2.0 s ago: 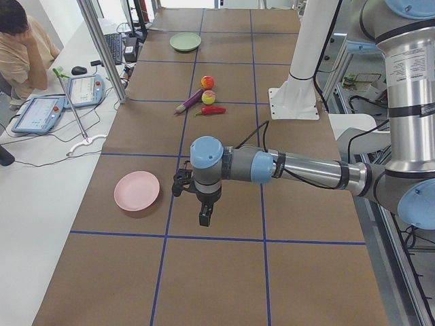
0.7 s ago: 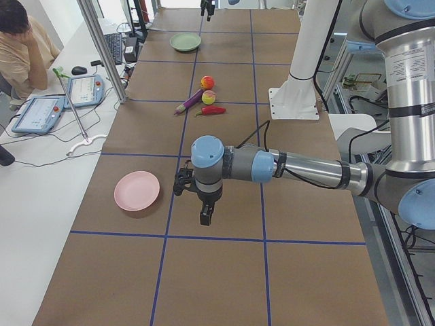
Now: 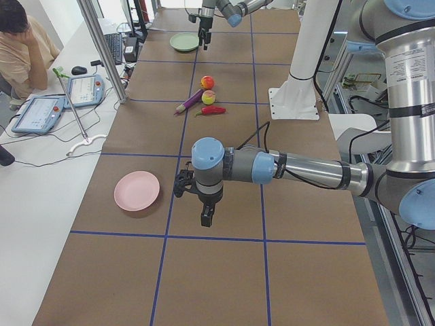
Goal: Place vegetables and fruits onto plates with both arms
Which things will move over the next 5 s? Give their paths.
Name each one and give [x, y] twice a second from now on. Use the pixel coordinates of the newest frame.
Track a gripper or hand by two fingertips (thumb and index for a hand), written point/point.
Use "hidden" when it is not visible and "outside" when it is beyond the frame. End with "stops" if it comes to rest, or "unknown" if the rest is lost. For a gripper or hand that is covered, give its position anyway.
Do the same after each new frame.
red-orange pomegranate: [207, 83] [207, 83] [207, 83] [207, 83] [207, 82] [205, 81] [204, 79] [199, 69] [194, 57] [189, 45] [188, 41]
robot's right gripper: [204, 51]/[200, 47] [205, 71]/[201, 64] [201, 84]/[198, 75] [202, 85]/[199, 76] [204, 86]/[201, 77] [206, 88]/[203, 79] [203, 84]/[200, 77] [189, 62]/[186, 55] [185, 44]/[182, 39] stops

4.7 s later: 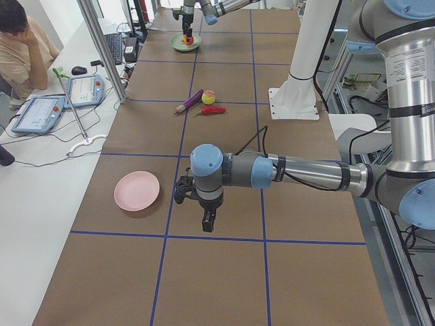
yellow peach: [209, 97] [209, 97] [209, 97] [209, 97] [209, 97] [209, 97] [209, 97] [208, 97] [208, 96] [200, 74] [191, 50]
robot's right gripper: [187, 43]/[184, 39] [185, 41]/[181, 36] [186, 56]/[183, 52] [190, 78]/[190, 71] [197, 95]/[199, 86] [202, 99]/[203, 88] [205, 101]/[206, 90] [206, 102]/[207, 92] [207, 102]/[208, 92] [195, 83]/[195, 75] [186, 50]/[184, 44]

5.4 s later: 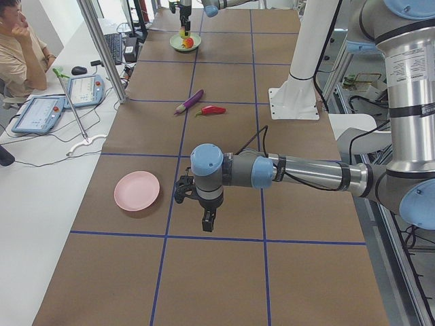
hand on the left: [12, 32]/[17, 25] [10, 32]/[14, 25] [7, 32]/[11, 26] [4, 32]/[8, 26] [5, 32]/[9, 25] [5, 32]/[9, 25] [4, 32]/[8, 26] [4, 32]/[8, 26] [6, 32]/[9, 26] stops
hand on the right: [46, 67]/[48, 70] [42, 53]/[45, 54] [38, 40]/[43, 38] [33, 27]/[40, 21] [30, 26]/[28, 19] [31, 26]/[28, 19] [35, 27]/[35, 20] [38, 27]/[43, 22] [45, 38]/[50, 35] [53, 49]/[58, 49] [58, 57]/[64, 59]
robot's left gripper: [210, 228]/[216, 205] [209, 227]/[215, 205] [208, 226]/[214, 204] [206, 225]/[213, 202] [205, 224]/[212, 201] [192, 205]/[202, 184] [190, 163]/[196, 146] [200, 121]/[202, 106] [190, 111]/[195, 96] [194, 106]/[199, 92] [201, 98]/[207, 84]
robot's right gripper: [186, 37]/[182, 31] [187, 32]/[183, 26] [186, 33]/[182, 27] [188, 25]/[184, 19] [199, 9]/[198, 3] [216, 11]/[215, 4] [222, 13]/[221, 8] stops

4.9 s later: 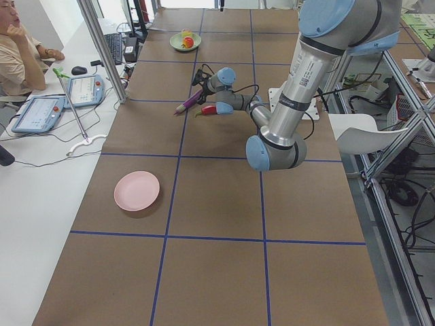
red chili pepper: [212, 111] [212, 111] [212, 111] [212, 111] [211, 110] [206, 106] [202, 102] [174, 125] [146, 150] [126, 172] [128, 188]
hand on the left: [8, 32]/[12, 25] [11, 30]/[15, 24] [15, 29]/[18, 22] [15, 29]/[19, 21] [15, 29]/[20, 20] [15, 29]/[19, 20] [15, 29]/[19, 20] [14, 29]/[18, 22] [13, 29]/[17, 23] stops
robot's left gripper: [198, 100]/[203, 87] [203, 102]/[209, 90] [204, 107]/[208, 97] [201, 111]/[204, 102] [201, 113]/[203, 106] [200, 112]/[201, 108] [188, 103]/[191, 100] [157, 112]/[162, 110] [120, 149]/[128, 146] [113, 173]/[121, 170] [113, 178]/[129, 171]

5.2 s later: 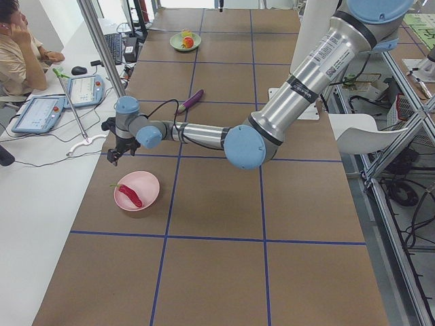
purple eggplant: [190, 101] [190, 101] [190, 101] [190, 101] [192, 102] [192, 102] [182, 106] [172, 111] [156, 138] [137, 179] [135, 183]
hand on the left: [11, 29]/[14, 24] [13, 30]/[17, 25] [15, 31]/[20, 26] [44, 64]/[47, 60] [50, 67]/[55, 64] [50, 67]/[54, 64] [48, 67]/[52, 64] stops
hand on the right: [56, 58]/[63, 60] [56, 58]/[63, 60] [56, 58]/[63, 60] [56, 58]/[62, 60] [52, 66]/[55, 72] [50, 65]/[53, 71] [50, 67]/[52, 73] stops
robot's left gripper: [117, 165]/[133, 156] [145, 125]/[152, 113] [178, 103]/[181, 92] [191, 104]/[190, 94] [195, 107]/[193, 97] [196, 107]/[195, 99] [193, 103]/[193, 99] [173, 114]/[175, 110] [140, 158]/[145, 153] [130, 185]/[137, 181] [133, 182]/[142, 177]

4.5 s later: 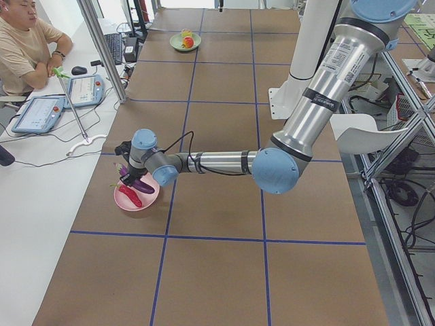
robot's left gripper: [131, 185]/[138, 181] [133, 182]/[143, 176] [128, 181]/[144, 170] [127, 197]/[143, 182] [140, 231]/[153, 211] [170, 248]/[179, 226] [206, 240]/[212, 217] [210, 240]/[215, 217] [208, 241]/[213, 218] stops

